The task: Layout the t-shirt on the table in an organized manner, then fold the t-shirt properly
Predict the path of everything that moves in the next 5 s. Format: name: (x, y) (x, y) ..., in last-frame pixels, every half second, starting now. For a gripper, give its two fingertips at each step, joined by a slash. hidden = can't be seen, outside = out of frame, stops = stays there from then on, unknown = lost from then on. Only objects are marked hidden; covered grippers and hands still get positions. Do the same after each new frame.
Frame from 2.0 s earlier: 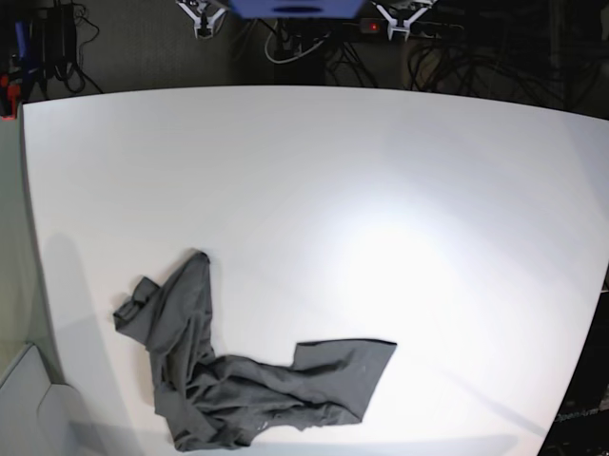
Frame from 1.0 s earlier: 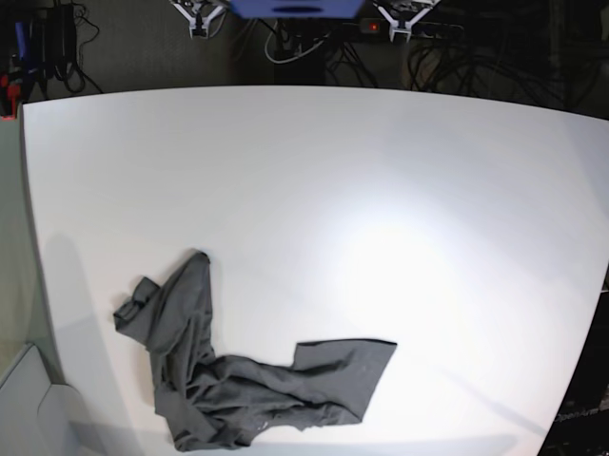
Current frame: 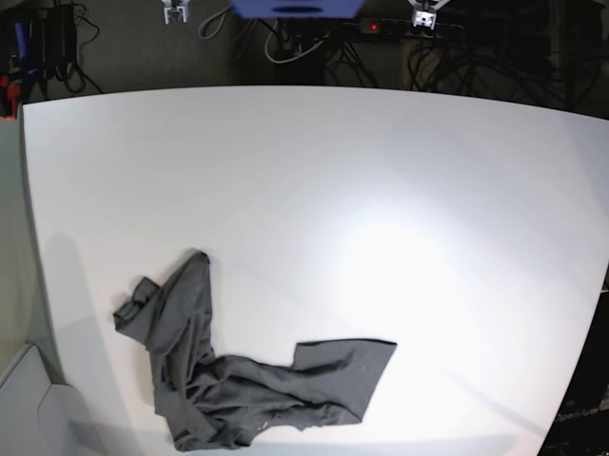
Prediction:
robot's left gripper: outside outside (410, 29)/(410, 29) (410, 39)/(410, 39) (411, 50)/(411, 50) (409, 134)/(409, 134) (456, 201)/(456, 201) (456, 210)/(455, 210) (456, 211)/(455, 211) (455, 206)/(455, 206) (455, 204)/(455, 204)
robot's right gripper: outside (170, 18)/(168, 18) (163, 71)/(161, 72) (152, 137)/(149, 137) (179, 240)/(159, 247) (176, 277)/(158, 283) (187, 287)/(170, 293) (188, 307)/(172, 312) (176, 311)/(152, 315) (182, 291)/(159, 295) (168, 327)/(166, 327)

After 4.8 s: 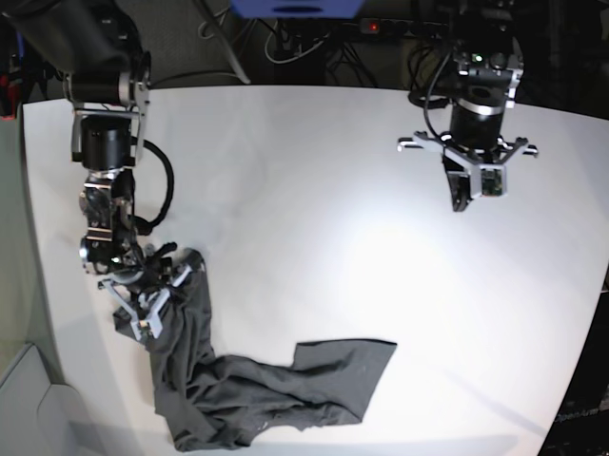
dark grey t-shirt: (238, 372) (230, 372) (156, 339) (180, 359) (213, 339) (241, 305) (250, 290) (248, 289) (248, 289) (278, 289) (316, 287)
robot's left gripper: (455, 206)/(455, 206) (454, 203)/(454, 203) (454, 190)/(454, 190) (487, 184)/(486, 184) (486, 183)/(485, 183) (486, 186)/(486, 186) (489, 223)/(488, 223) (438, 326)/(438, 327) (390, 309)/(390, 309) (439, 303)/(439, 303) (514, 269)/(514, 269)
robot's right gripper: (177, 294)/(176, 294) (136, 394)/(134, 394) outside outside outside (138, 406)/(128, 409) (98, 345)/(60, 352) (107, 314)/(70, 323) (111, 312)/(73, 321) (115, 311)/(77, 320) (151, 286)/(115, 298)

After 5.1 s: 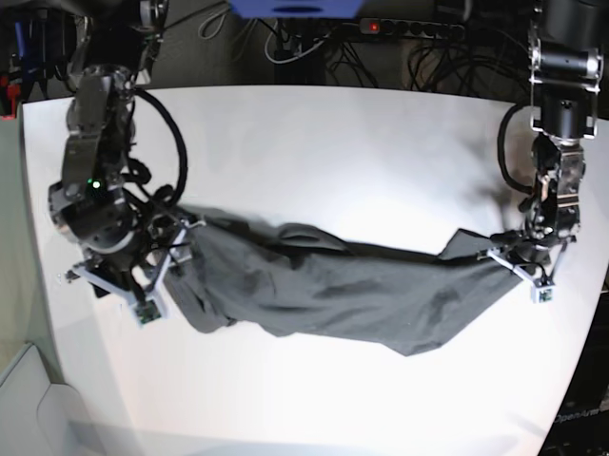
dark grey t-shirt: (324, 286) (324, 286) (324, 286) (321, 288) (311, 297) (298, 314) (325, 297) (321, 301) stops
robot's left gripper: (511, 270)/(511, 270) (534, 268)/(534, 268) (527, 270)/(526, 270) (505, 270)/(505, 270) (505, 268)/(505, 268) (506, 263)/(506, 263) (506, 261)/(506, 261) (507, 259)/(507, 260) (507, 259)/(507, 260) (505, 260)/(505, 260) (510, 261)/(510, 261)
robot's right gripper: (175, 271)/(138, 285) (208, 221)/(175, 234) (209, 231)/(177, 243) (197, 240)/(169, 248) (168, 287)/(166, 288) (152, 428)/(150, 428) (189, 423)/(167, 428) (156, 291)/(132, 298) (186, 292)/(163, 296) (183, 297)/(161, 297) (148, 300)/(146, 300)

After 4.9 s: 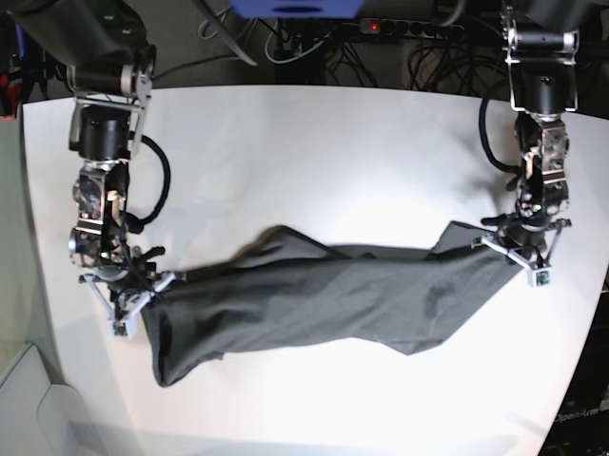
dark grey t-shirt: (320, 300) (309, 301) (281, 295) (270, 293) (280, 298) (284, 300) (289, 298) (288, 298) (288, 298) (288, 298) (292, 278)
robot's left gripper: (510, 261)/(510, 261) (510, 261)/(510, 261) (511, 260)/(511, 260) (510, 261)/(510, 261) (526, 251)/(525, 252) (532, 256)/(532, 256) (529, 246)/(529, 246) stops
robot's right gripper: (157, 300)/(155, 300) (91, 341)/(89, 342) (47, 317)/(44, 317) (57, 399)/(54, 400) (125, 437)/(123, 437) outside (153, 402)/(125, 408) (212, 250)/(184, 261) (232, 234)/(209, 245) (222, 248)/(220, 249) (220, 291)/(216, 292)

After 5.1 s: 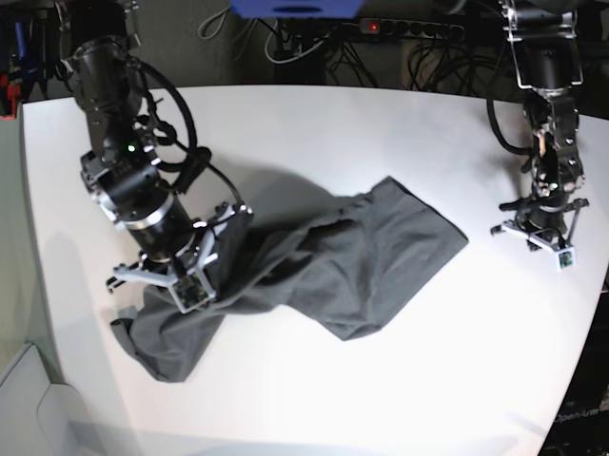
dark grey t-shirt: (292, 276) (288, 275) (282, 269) (282, 270) (295, 273) (324, 251) stops
robot's left gripper: (530, 250)/(530, 250) (530, 244)/(530, 244) (494, 299)/(494, 299) (413, 267)/(413, 267) (482, 260)/(482, 260) (506, 251)/(506, 251) stops
robot's right gripper: (218, 293)/(215, 295) (178, 308)/(175, 310) (174, 232)/(171, 233) (180, 230)/(177, 232) (261, 276)/(258, 279) (350, 187)/(347, 190) (340, 203)/(338, 206) (348, 255)/(346, 258) (339, 264)/(338, 267) (334, 266)/(324, 288) (353, 202)/(341, 234)

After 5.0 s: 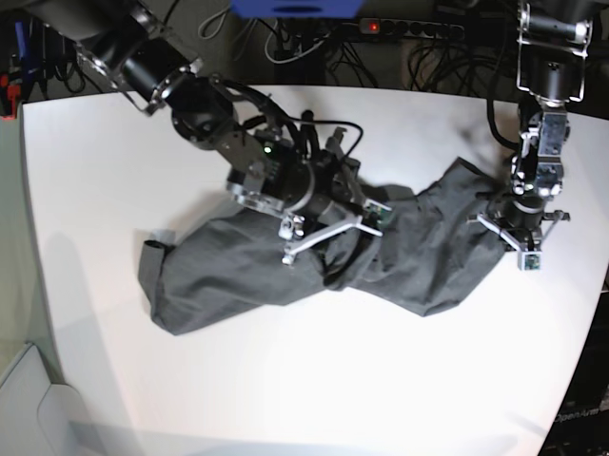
dark grey t-shirt: (324, 248) (324, 248) (323, 248) (321, 247) (319, 247) (284, 220) (284, 219) (285, 221) (290, 230) (283, 210) (281, 206)
robot's left gripper: (504, 247)/(504, 247) (503, 247)/(503, 247) (503, 247)/(503, 247) (502, 248)/(502, 248) (496, 246)/(496, 246) (496, 248)/(496, 248) (439, 306)/(439, 306) (386, 282)/(386, 282) (463, 260)/(463, 260) (472, 252)/(472, 252) (472, 251)/(472, 251)
robot's right gripper: (353, 195)/(340, 227) (338, 176)/(324, 205) (330, 202)/(311, 227) (310, 225)/(308, 227) (182, 203)/(179, 204) (156, 138)/(154, 140) (172, 138)/(170, 140) (156, 146)/(154, 148) (106, 186)/(104, 187) (135, 120)/(133, 122) (95, 111)/(81, 124)

